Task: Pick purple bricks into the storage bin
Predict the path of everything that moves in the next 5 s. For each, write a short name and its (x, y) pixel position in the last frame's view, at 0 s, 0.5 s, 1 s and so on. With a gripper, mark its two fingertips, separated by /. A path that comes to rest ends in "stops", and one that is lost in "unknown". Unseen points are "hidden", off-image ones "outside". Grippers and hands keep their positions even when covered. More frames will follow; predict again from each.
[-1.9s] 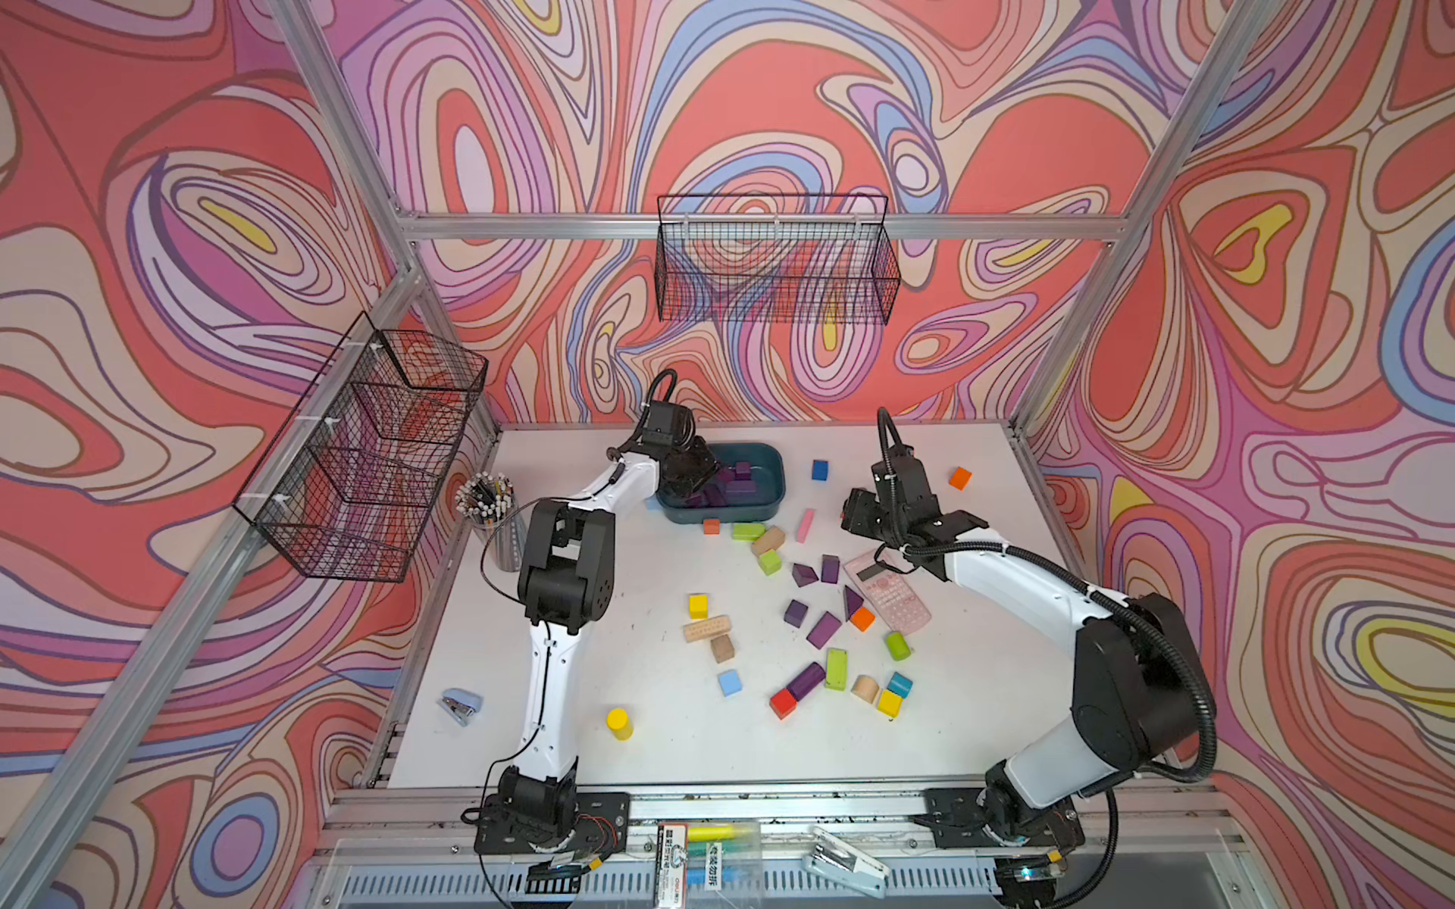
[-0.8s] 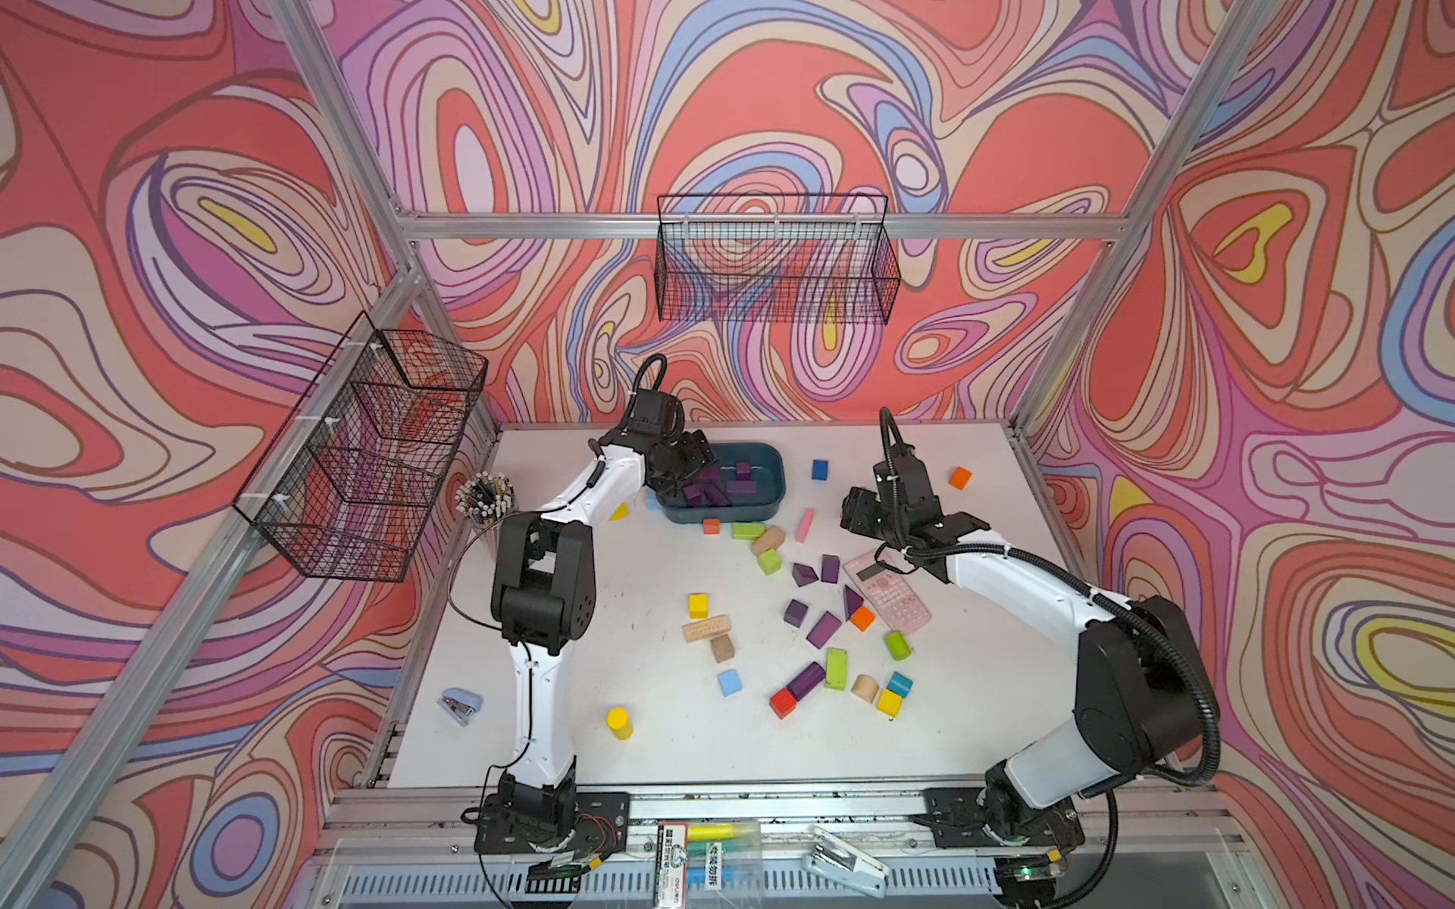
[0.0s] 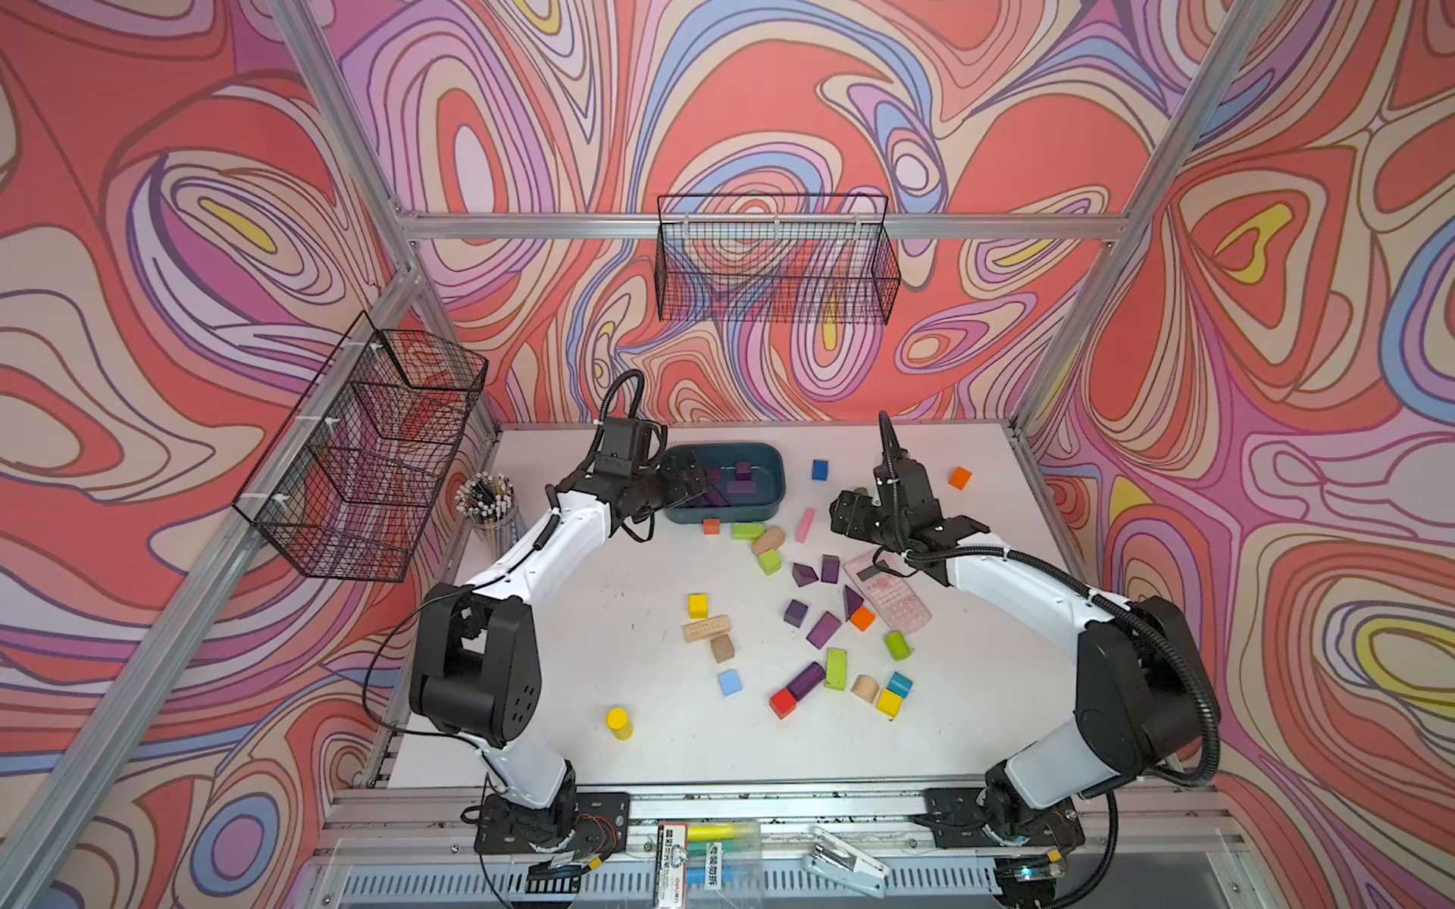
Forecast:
robot's left gripper: (664, 498)/(709, 476) (658, 523)/(705, 509) (642, 550)/(694, 545) (639, 522)/(692, 521) (665, 530)/(716, 538) (676, 523)/(725, 532) (674, 518)/(723, 526) (674, 519)/(723, 526) (671, 519)/(721, 523) (666, 526)/(715, 526) (657, 529)/(708, 527)
robot's right gripper: (831, 507)/(873, 518) (828, 517)/(867, 529) (822, 536)/(858, 546) (819, 539)/(850, 547) (817, 544)/(843, 550) (819, 555)/(842, 559) (819, 559)/(840, 562) (817, 561)/(838, 563) (818, 564)/(834, 565) (821, 562)/(834, 563) (828, 548)/(842, 550)

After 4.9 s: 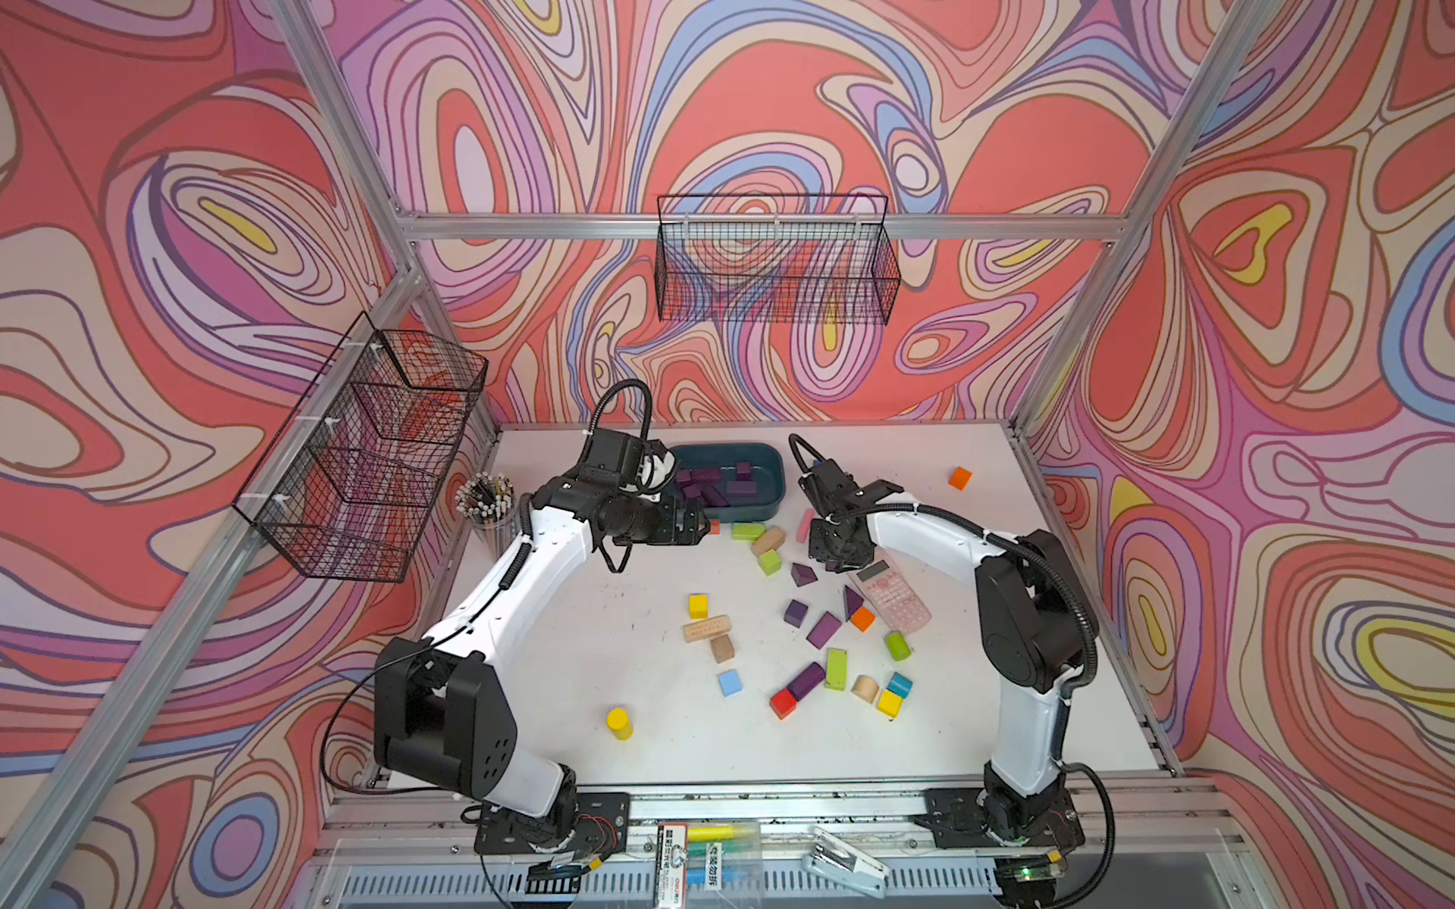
purple rectangular brick: (832, 559) hidden hidden hidden hidden hidden hidden (739, 486) stops
robot's right gripper: (827, 552)/(841, 554) (827, 519)/(841, 521) (815, 491)/(829, 493) (788, 467)/(801, 471) (762, 468)/(774, 473) (747, 470)/(757, 475) (739, 470)/(749, 475) (733, 464)/(750, 473) (734, 458)/(753, 468) (749, 443)/(769, 453) (778, 473)/(801, 482)

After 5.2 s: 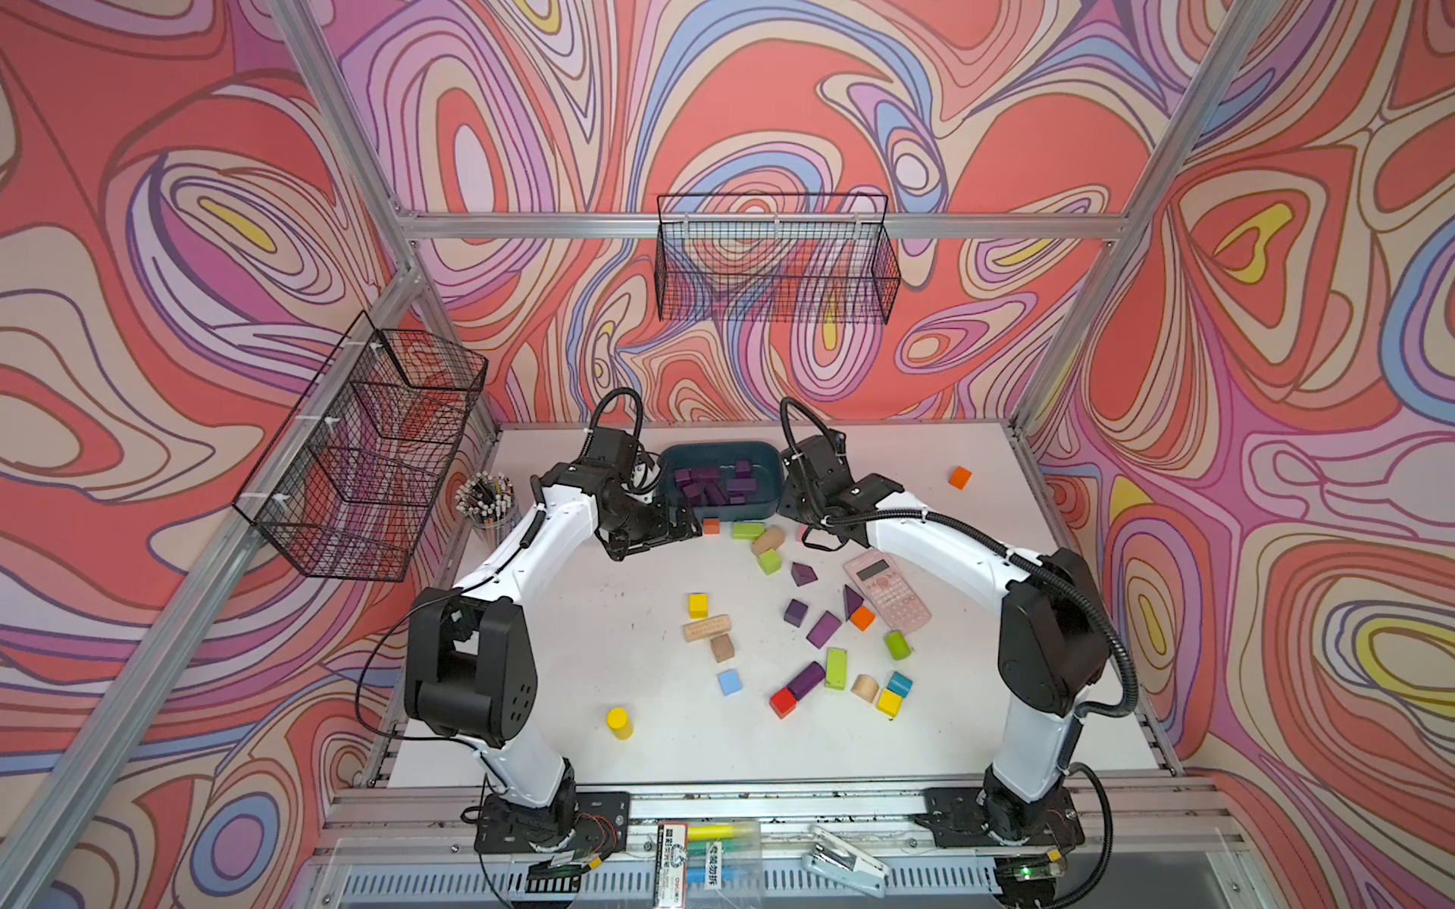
robot's right gripper: (786, 496)/(811, 505) (795, 548)/(822, 553) (787, 588)/(816, 586) (779, 610)/(805, 596) (786, 620)/(806, 598) (787, 628)/(805, 604) (791, 628)/(804, 609) (789, 618)/(798, 607) (786, 618)/(795, 607) (775, 599)/(784, 589) (763, 559)/(773, 551)

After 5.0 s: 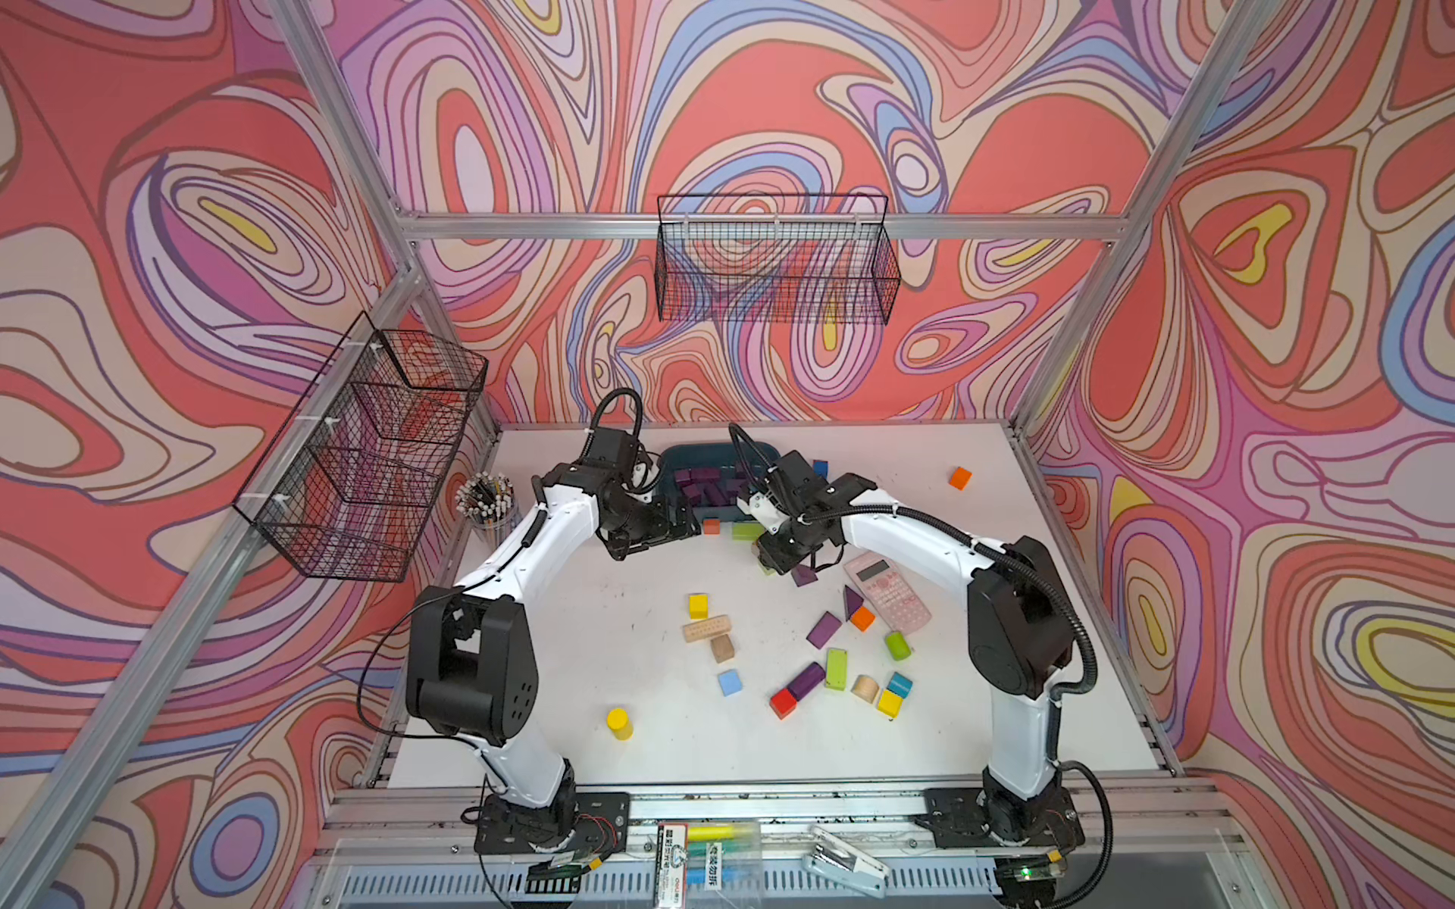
robot's right gripper: (764, 562)/(774, 553) (747, 526)/(758, 519) (742, 490)/(754, 484) (737, 470)/(750, 467) (731, 477)/(744, 475) (726, 484)/(738, 483) (721, 486)/(733, 484) (719, 485)/(731, 483) (716, 483)/(735, 479) (712, 477)/(741, 472) (731, 438)/(765, 434)

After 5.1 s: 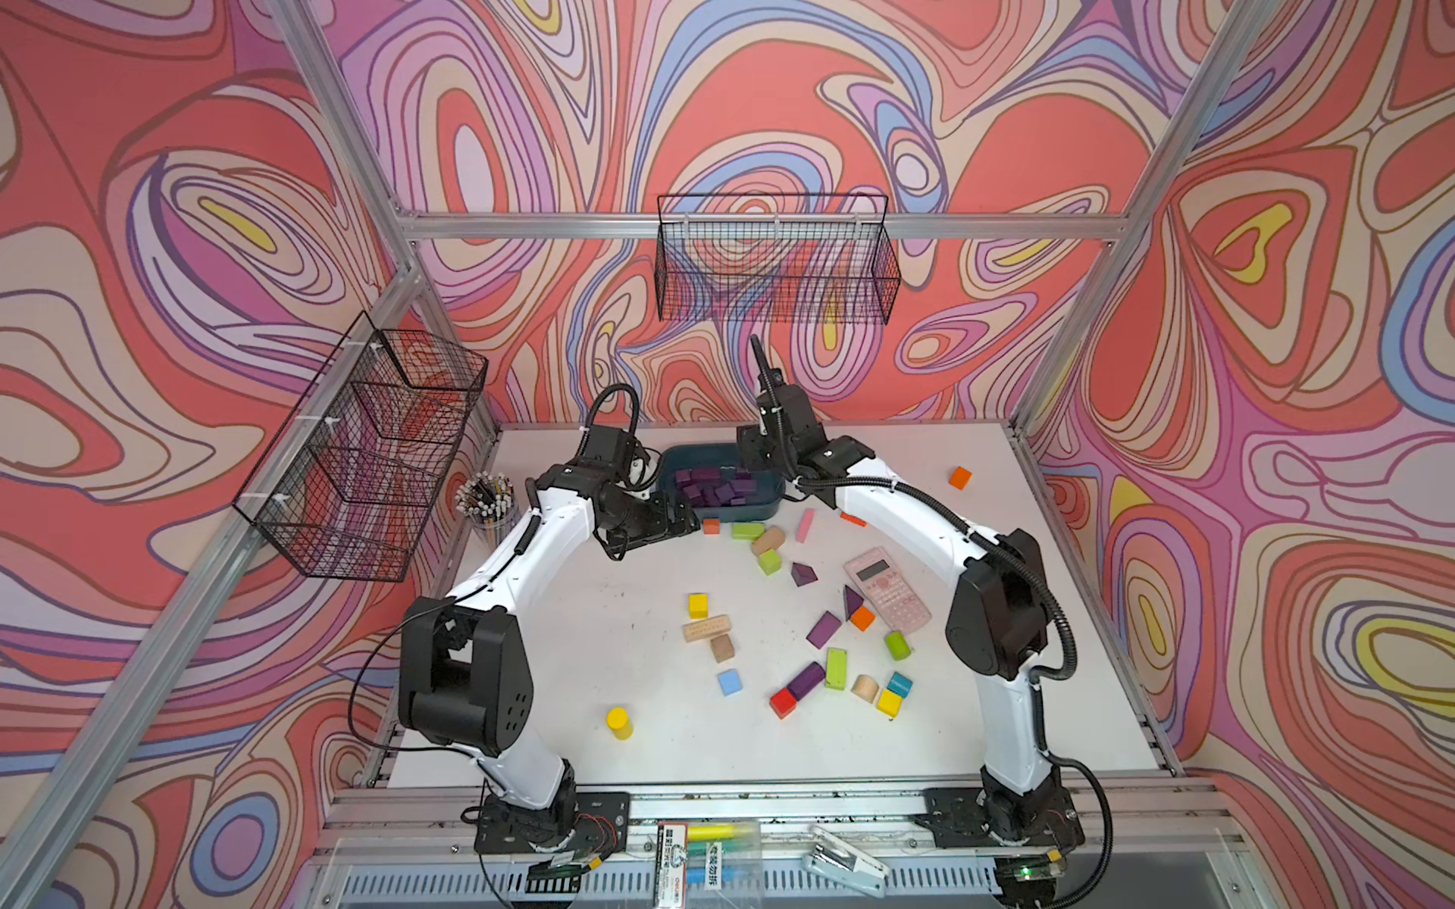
purple triangular brick: (852, 600) (852, 600) (852, 600) (852, 600) (852, 600) (852, 600) hidden hidden (843, 598) (834, 594) (817, 588)
robot's left gripper: (650, 541)/(698, 527) (652, 542)/(699, 528) (671, 548)/(717, 539) (690, 554)/(737, 554) (701, 558)/(751, 565) (716, 560)/(765, 578) (722, 565)/(768, 591) (727, 562)/(772, 591) (722, 560)/(768, 588) (708, 552)/(757, 579) (678, 538)/(729, 554)
robot's right gripper: (739, 438)/(773, 434) (781, 465)/(817, 463) (811, 507)/(846, 509) (837, 553)/(870, 560) (850, 573)/(880, 580) (845, 588)/(874, 594) (845, 604)/(869, 607) (845, 606)/(864, 608) (845, 604)/(859, 605) (836, 577)/(847, 578) (825, 566)/(846, 570)

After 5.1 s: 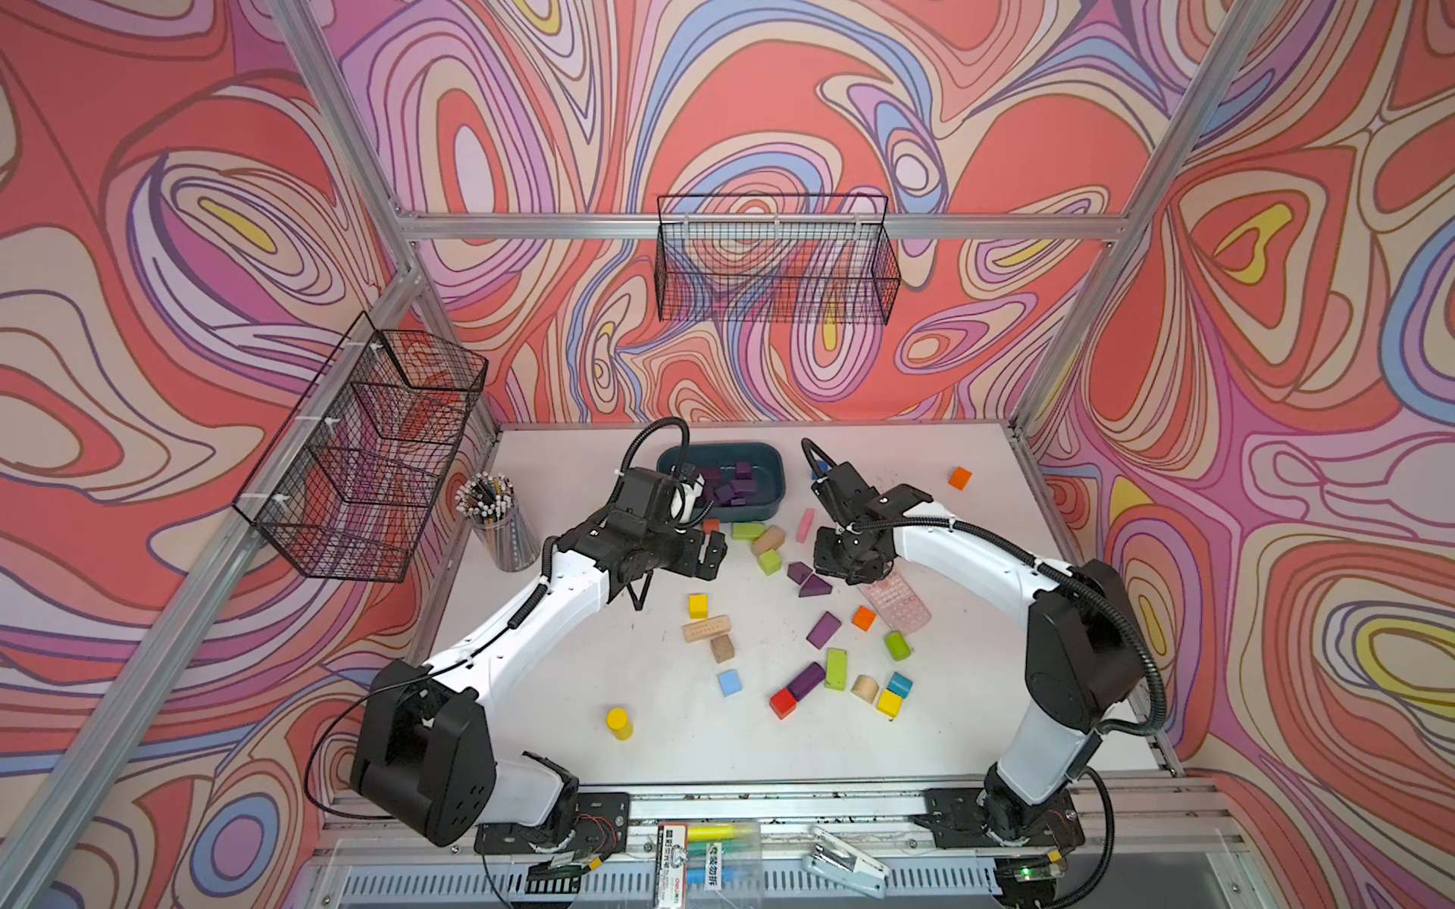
robot's right gripper: (821, 568)/(843, 572) (810, 561)/(832, 575) (809, 550)/(827, 574) (808, 566)/(824, 590) (808, 576)/(825, 601) (811, 580)/(825, 601) (803, 570)/(816, 585) (806, 573)/(822, 589) (807, 579)/(819, 589) (811, 563)/(822, 572) (803, 530)/(815, 538)

